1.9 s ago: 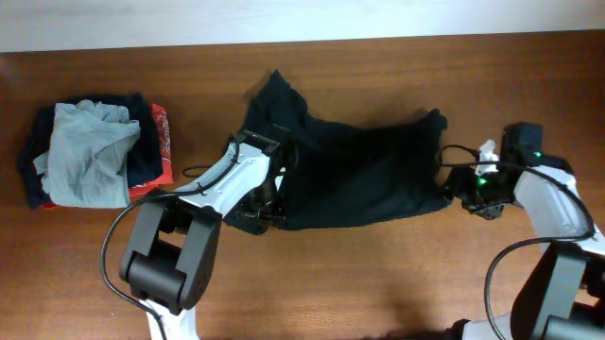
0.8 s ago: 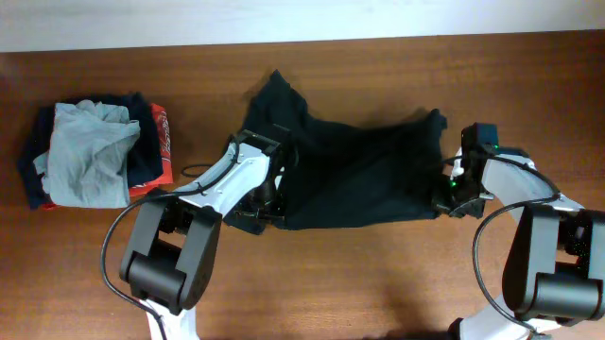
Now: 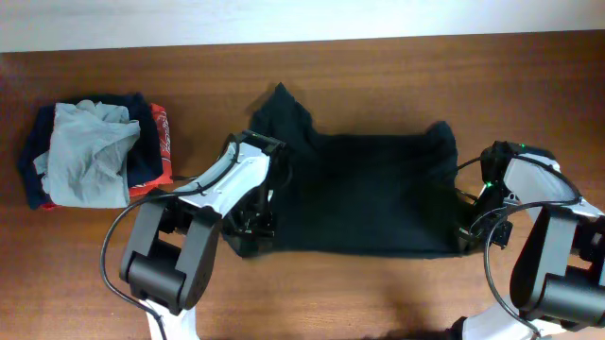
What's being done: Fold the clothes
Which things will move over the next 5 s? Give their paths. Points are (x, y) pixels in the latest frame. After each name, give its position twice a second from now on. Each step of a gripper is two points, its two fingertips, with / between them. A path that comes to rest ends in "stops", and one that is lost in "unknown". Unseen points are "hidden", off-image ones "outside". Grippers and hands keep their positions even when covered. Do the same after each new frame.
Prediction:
dark t-shirt: (336, 187) (337, 189) (337, 190) (337, 190) (337, 190) (337, 190) (337, 190) (337, 187) (337, 183) (337, 177) (338, 170)
robot's left gripper: (237, 246)/(259, 249) (230, 226)/(274, 233) (259, 75)/(306, 83) (260, 71)/(298, 82) (281, 95)/(281, 95) (277, 95)/(277, 95) (277, 95)/(277, 95) (278, 84)/(278, 84) (276, 62)/(276, 62) stops
robot's right gripper: (461, 251)/(467, 254) (450, 220)/(488, 238) (466, 124)/(503, 138) (461, 122)/(494, 130) (450, 124)/(479, 130) (437, 123)/(460, 126) (443, 135)/(447, 135) (450, 117)/(450, 117) (444, 111)/(459, 113) (438, 124)/(452, 126) (446, 114)/(446, 114)

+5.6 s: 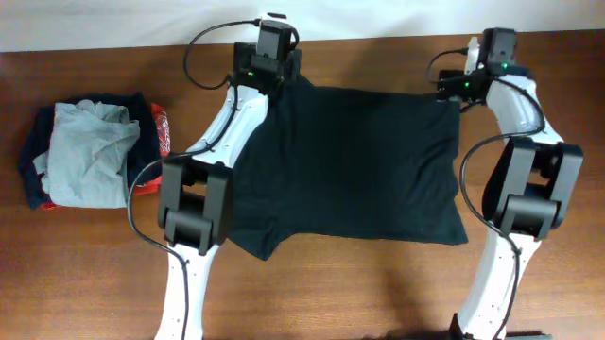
robot's left gripper: (240, 49)/(281, 52) (221, 75)/(263, 81) (201, 96)/(254, 103) (181, 133)/(240, 132) (202, 220)/(248, 214) (216, 240)/(237, 236) (223, 223)/(239, 220) (226, 217)/(240, 215) (225, 215)/(242, 212) (227, 207)/(247, 204) (242, 208)/(243, 207)
robot's right gripper: (443, 88)/(482, 92) (465, 68)/(510, 77) (487, 43)/(538, 60) (477, 146)/(529, 170) (446, 205)/(490, 229) (437, 228)/(472, 247) (433, 241)/(463, 257) (432, 236)/(461, 252) (430, 233)/(463, 251) (430, 233)/(464, 251) (435, 235)/(457, 247)

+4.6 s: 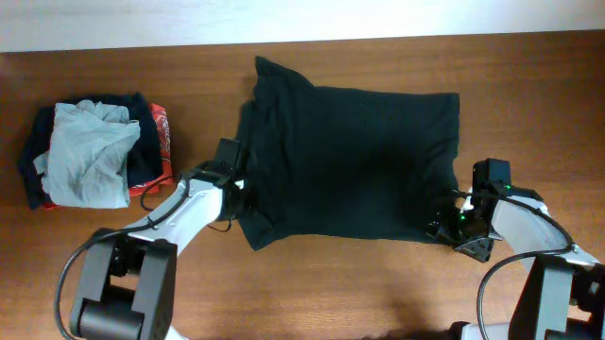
dark t-shirt: (344, 160) (344, 160) (344, 160) (342, 166) (340, 173) (340, 161) (340, 149) stops
robot's left gripper: (231, 207)/(246, 205) (242, 208)/(243, 207) (242, 207)/(243, 207) (242, 210)/(242, 210) (231, 218)/(231, 218) (227, 194)/(227, 194) (228, 167)/(228, 166) (231, 153)/(231, 153) (207, 152)/(249, 144) (204, 100)/(251, 96) (226, 61)/(269, 64)
robot's right gripper: (431, 233)/(463, 250) (434, 233)/(458, 246) (435, 233)/(457, 246) (447, 242)/(447, 242) (448, 255)/(448, 255) (448, 232)/(448, 232) (450, 200)/(450, 200) (454, 177)/(454, 177) (434, 171)/(469, 188) (453, 125)/(495, 141) (455, 102)/(497, 114)

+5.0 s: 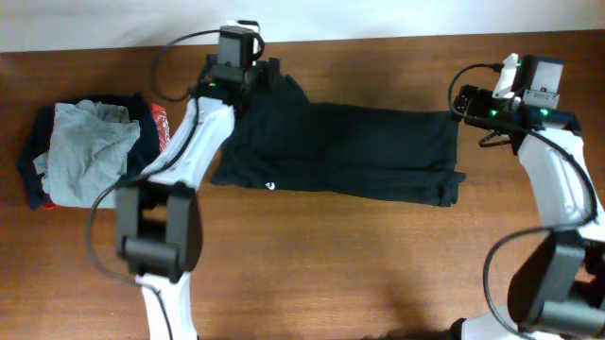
dark t-shirt: (338, 146) (338, 146) (338, 146) (338, 146) (338, 146) (338, 146) (339, 146) (340, 146) (338, 158) (338, 163) (337, 164)
robot's left gripper: (224, 60)/(268, 63) (239, 67)/(278, 71) (255, 78)/(276, 81) (266, 83)/(266, 83) (264, 87)/(264, 87) (263, 88)/(263, 88) (263, 89)/(263, 89) (257, 83)/(257, 83) (244, 117)/(244, 117) (243, 134)/(244, 134) (235, 131)/(266, 140)
robot's right gripper: (456, 101)/(498, 114) (447, 109)/(487, 120) (446, 110)/(486, 121) (450, 109)/(488, 119) (441, 124)/(476, 133) (442, 118)/(469, 124) (452, 118)/(453, 118) (465, 103)/(465, 103) (466, 137)/(466, 137) (466, 147)/(466, 147) (457, 159)/(494, 177)

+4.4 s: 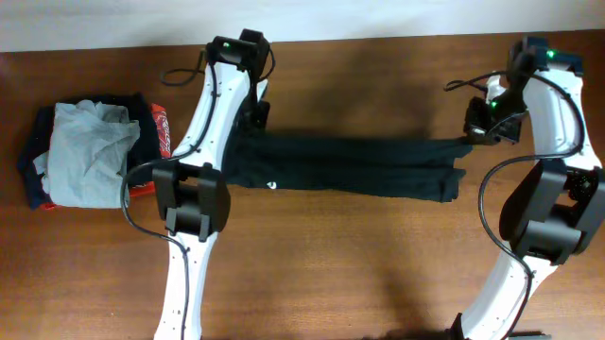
dark t-shirt: (338, 162) (337, 163) (335, 164) (334, 165) (335, 165) (346, 167) (337, 166) (322, 165) (319, 164) stops
robot's left gripper: (242, 132)/(242, 132) (238, 137)/(267, 146) (216, 89)/(255, 94) (192, 65)/(235, 67) (192, 65)/(235, 67) (192, 65)/(236, 66) (190, 65)/(237, 66) (190, 68)/(238, 69) (197, 78)/(241, 79) (232, 139)/(266, 141) (242, 162)/(265, 163)
robot's right gripper: (467, 143)/(468, 143) (452, 158)/(487, 173) (463, 165)/(496, 182) (442, 180)/(463, 193) (438, 182)/(439, 182) (459, 180)/(459, 181) (397, 173)/(397, 173) (341, 174)/(373, 176) (345, 143)/(382, 145) (387, 136)/(426, 141) (420, 133)/(459, 144)

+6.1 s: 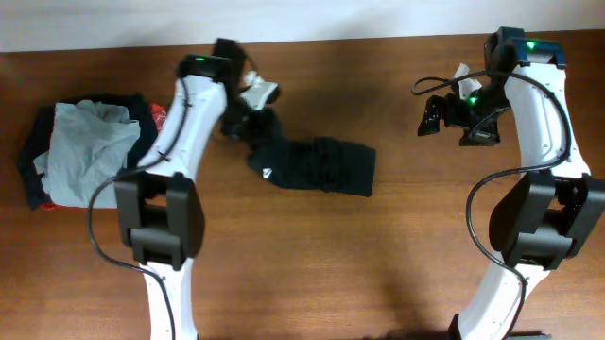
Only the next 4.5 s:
dark t-shirt: (310, 160) (326, 160) (332, 160) (337, 161) (339, 163) (348, 172) (352, 176) stops
robot's left gripper: (269, 140)/(270, 140) (334, 145)/(335, 145) (355, 137)/(388, 158) (274, 84)/(316, 92) (252, 87)/(295, 89) (247, 92)/(290, 94) (251, 118)/(294, 120) (284, 160)/(319, 160) (308, 168)/(342, 167) (338, 164)/(358, 163)
robot's right gripper: (420, 133)/(460, 143) (420, 133)/(460, 143) (420, 132)/(460, 142) (385, 136)/(419, 143) (356, 175)/(364, 177) (372, 194)/(377, 195) (366, 190)/(408, 198) (414, 131)/(455, 147) stops

